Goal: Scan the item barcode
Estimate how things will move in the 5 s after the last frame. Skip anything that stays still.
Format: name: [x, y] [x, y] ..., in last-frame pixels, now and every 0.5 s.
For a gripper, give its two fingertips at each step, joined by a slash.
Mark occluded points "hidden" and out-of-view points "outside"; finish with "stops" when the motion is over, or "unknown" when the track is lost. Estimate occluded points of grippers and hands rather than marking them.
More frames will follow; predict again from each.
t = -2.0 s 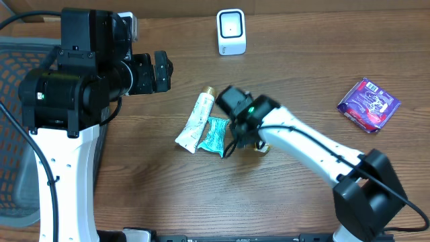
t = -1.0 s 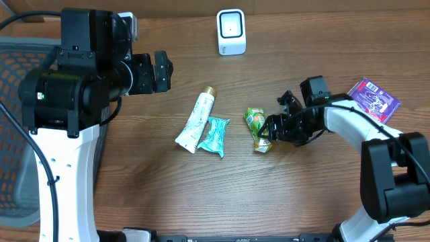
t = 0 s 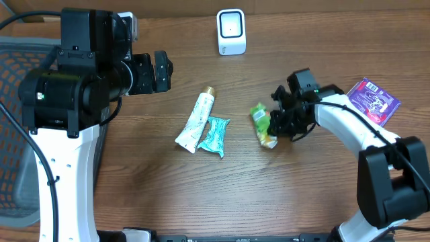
green and yellow snack packet: [263, 126] [274, 123] [285, 121] [284, 124] [282, 127] [281, 127] [272, 113] [257, 91] [251, 66] [257, 37] [252, 27]
robot's right gripper: [271, 131]/[272, 131] [284, 122]/[284, 122] [283, 137]/[297, 131] [254, 130]/[285, 122] [275, 120]/[305, 125] [267, 136]/[289, 137] [275, 140]/[280, 141] [249, 109]/[251, 109] [248, 82]/[248, 81] [257, 44]/[256, 42] [248, 39]/[247, 40]

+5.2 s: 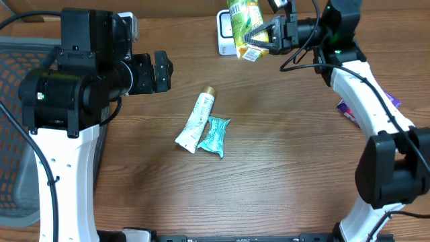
green and yellow snack packet: [247, 26] [244, 31] [243, 34] hidden hidden [229, 16] [233, 16] [232, 19] [225, 20] [219, 23] [231, 20]
robot's right gripper: [245, 39]/[244, 40] [240, 59]/[242, 61] [236, 15]/[241, 13] [242, 10]/[246, 8] [243, 24]/[246, 20] [244, 33]/[246, 29] [253, 32]/[256, 29] [253, 35]/[254, 31] [243, 32]/[245, 29] [244, 33]/[246, 30] [252, 32]/[254, 29]

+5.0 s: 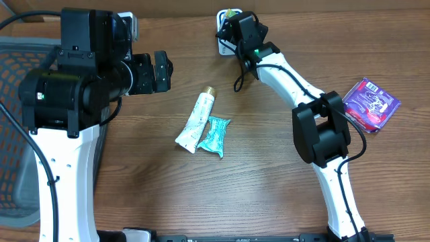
green and yellow snack packet: [231, 20] [229, 20] [232, 19] [259, 42] [301, 66] [344, 91] [361, 107] [364, 111] stops
purple packet: [369, 105] [369, 105] [369, 105] [369, 105] [373, 109] [378, 113] [391, 126] [397, 131] stops
robot's right gripper: [252, 32]/[254, 29] [250, 32]/[252, 28] [252, 34]/[254, 30] [270, 64]/[274, 62] [312, 90]/[315, 91] [341, 98]/[344, 101] [344, 105]/[362, 123] [339, 76]/[366, 97] [253, 103]/[282, 111] [226, 119]/[253, 126] [229, 124]/[254, 131]

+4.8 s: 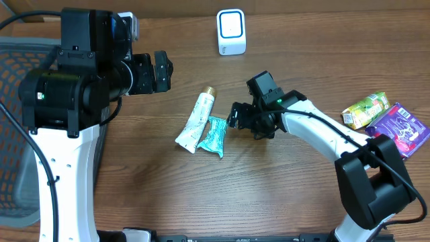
teal packet: [214, 136] [214, 136] [214, 136] [224, 130] [241, 120] [245, 118] [245, 119] [246, 120] stops
robot's right gripper: [229, 123]/[254, 130] [226, 123]/[250, 130] [224, 119]/[238, 124] [228, 123]/[229, 123] [239, 108]/[239, 108] [251, 103]/[251, 103] [260, 103]/[268, 101] [250, 104]/[250, 104] [249, 117]/[249, 117] [243, 122]/[262, 111] [246, 116]/[270, 103]

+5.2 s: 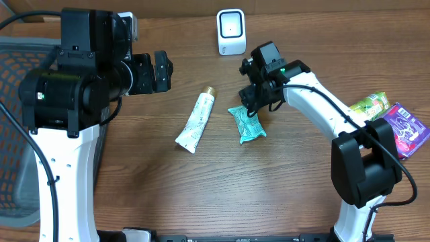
robot's right gripper: [244, 104]/[260, 95] [246, 109]/[250, 107] [243, 111]/[252, 107] [241, 113]/[263, 103] [242, 116]/[269, 108] [235, 143]/[251, 136] [245, 142]/[264, 133] [254, 123]/[278, 118] [251, 122]/[270, 122] [251, 122]/[265, 123] [256, 122]/[257, 122]

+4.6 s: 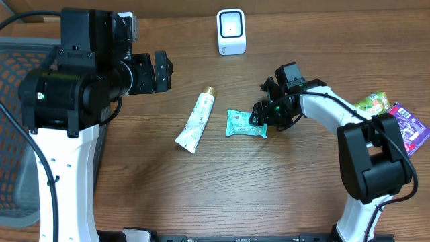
teal packet: [247, 124] [251, 126] [259, 104] [268, 87] [270, 74] [270, 33] hidden [250, 1] [248, 6] [242, 9] [239, 8]
robot's right gripper: [251, 122]/[264, 123] [257, 123]/[258, 123] [269, 99]/[270, 99] [281, 82]/[282, 82] [285, 77]/[286, 76] [284, 31]/[284, 31] [270, 1]/[270, 1] outside [247, 6]/[247, 6] [238, 8]/[238, 8] [235, 8]/[235, 8]

